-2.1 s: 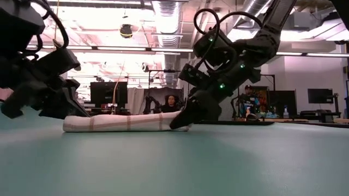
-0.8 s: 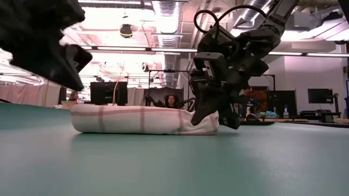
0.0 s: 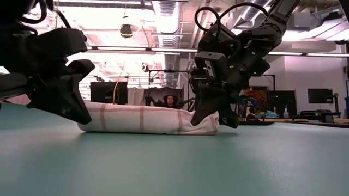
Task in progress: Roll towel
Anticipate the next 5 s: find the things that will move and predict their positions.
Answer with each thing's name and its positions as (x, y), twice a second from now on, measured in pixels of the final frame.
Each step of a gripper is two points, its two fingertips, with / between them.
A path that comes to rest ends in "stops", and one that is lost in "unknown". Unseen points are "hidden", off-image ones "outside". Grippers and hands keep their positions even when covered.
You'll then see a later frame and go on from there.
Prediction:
white towel with red stripes: (147, 119) (151, 119) (154, 119) (156, 121) (153, 122) (153, 120) (153, 119) (153, 120) (151, 122) (149, 121) (148, 121)
robot's left gripper: (89, 121)/(89, 121) (105, 112)/(105, 112) (119, 108)/(119, 108) (118, 121)/(118, 121) (109, 129)/(109, 129) (109, 129)/(109, 129) (110, 129)/(110, 129) (110, 130)/(110, 130) (109, 129)/(109, 129) (115, 94)/(115, 94) (125, 106)/(125, 106)
robot's right gripper: (194, 148)/(195, 149) (193, 147)/(194, 149) (193, 147)/(195, 149) (192, 148)/(194, 149) (186, 138)/(188, 141) (191, 120)/(195, 125) (181, 80)/(181, 81) (178, 112)/(178, 112) (179, 127)/(179, 127) (183, 143)/(183, 142) (183, 143)/(183, 142)

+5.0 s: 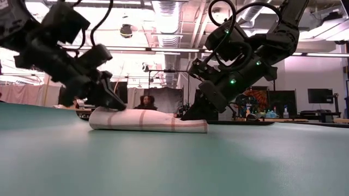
white towel with red stripes: (148, 121) (149, 122) (149, 122) (150, 122) (150, 122) (149, 122) (150, 122) (153, 122) (156, 121) (159, 120) (161, 119)
robot's left gripper: (125, 106)/(125, 106) (118, 131)/(118, 131) (116, 134)/(116, 134) (116, 134)/(116, 134) (116, 134)/(116, 134) (115, 135)/(115, 135) (114, 136)/(114, 136) (110, 139)/(110, 139) (112, 125)/(112, 125) (108, 106)/(108, 106) (104, 124)/(104, 124)
robot's right gripper: (183, 143)/(183, 142) (184, 143)/(184, 143) (181, 128)/(182, 127) (181, 85)/(181, 83) (182, 127)/(177, 114) (190, 160)/(187, 149) (187, 153)/(188, 151) (193, 148)/(194, 149) (195, 148)/(197, 150) (197, 149)/(199, 151) (197, 149)/(199, 151)

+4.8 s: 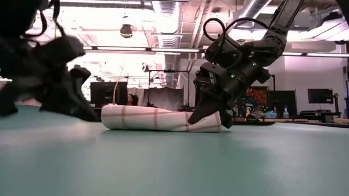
white towel with red stripes: (160, 119) (161, 119) (162, 119) (163, 120) (167, 120) (172, 120) (171, 120) (167, 120) (164, 119) stops
robot's left gripper: (97, 114)/(97, 114) (120, 114)/(120, 114) (130, 106)/(130, 106) (134, 107)/(134, 107) (133, 127)/(133, 127) (128, 136)/(128, 136) (120, 139)/(120, 139) (114, 138)/(114, 138) (83, 117)/(83, 117) (102, 85)/(102, 85) (120, 114)/(120, 114)
robot's right gripper: (197, 149)/(199, 151) (197, 149)/(199, 151) (198, 149)/(199, 151) (198, 149)/(199, 151) (199, 143)/(200, 146) (204, 127)/(205, 131) (204, 128)/(206, 131) (205, 140)/(208, 143) (202, 146)/(205, 149) stops

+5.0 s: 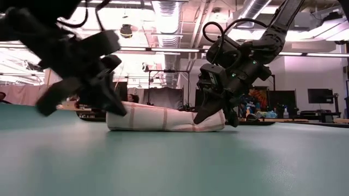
white towel with red stripes: (164, 119) (166, 119) (170, 120) (172, 120) (169, 119) stops
robot's left gripper: (123, 113)/(123, 113) (138, 106)/(138, 106) (139, 114)/(139, 114) (137, 120)/(137, 120) (125, 121)/(125, 121) (132, 92)/(132, 92) (140, 119)/(140, 119) (132, 134)/(132, 134) stops
robot's right gripper: (201, 146)/(204, 148) (202, 147)/(204, 149) (202, 147)/(204, 149) (202, 146)/(204, 149) (201, 146)/(204, 149) (201, 146)/(203, 149) (201, 146)/(203, 149) (199, 144)/(200, 147) (197, 126)/(198, 130) (199, 107)/(199, 109) (198, 88)/(193, 89)

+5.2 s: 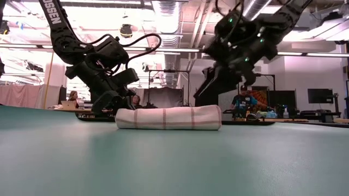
white towel with red stripes: (168, 118) (166, 119) (166, 119) (167, 119) (167, 120) (166, 119) (165, 119) (163, 119) (163, 119) (164, 117) (161, 117)
robot's left gripper: (130, 134)/(130, 134) (130, 134)/(130, 134) (124, 109)/(124, 109) (134, 103)/(134, 103) (129, 128)/(129, 128) (125, 131)/(125, 131) (123, 132)/(123, 132) (122, 133)/(122, 133) (121, 134)/(121, 134) (118, 138)/(118, 138) (115, 139)/(115, 139)
robot's right gripper: (196, 96)/(191, 95) (196, 123)/(193, 121) (199, 129)/(197, 128) (198, 128)/(196, 128) (197, 118)/(195, 118) (197, 100)/(190, 95) (199, 115)/(193, 107) (196, 133)/(192, 123) (201, 127)/(200, 126) (197, 100)/(196, 100) (196, 118)/(196, 118)

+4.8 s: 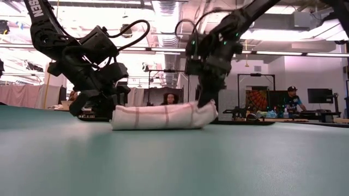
white towel with red stripes: (164, 117) (157, 118) (153, 118) (148, 117) (148, 117) (151, 118) (151, 118) stops
robot's left gripper: (117, 138)/(117, 138) (114, 140)/(114, 140) (108, 139)/(108, 139) (108, 87)/(108, 87) (128, 111)/(128, 111) (133, 111)/(133, 111) (139, 105)/(139, 105) (140, 101)/(140, 101) (140, 103)/(140, 103) (139, 107)/(139, 107) (140, 114)/(140, 114)
robot's right gripper: (198, 109)/(198, 109) (187, 115)/(187, 116) (183, 124)/(183, 125) (183, 125)/(183, 126) (183, 126)/(183, 126) (186, 126)/(186, 127) stops

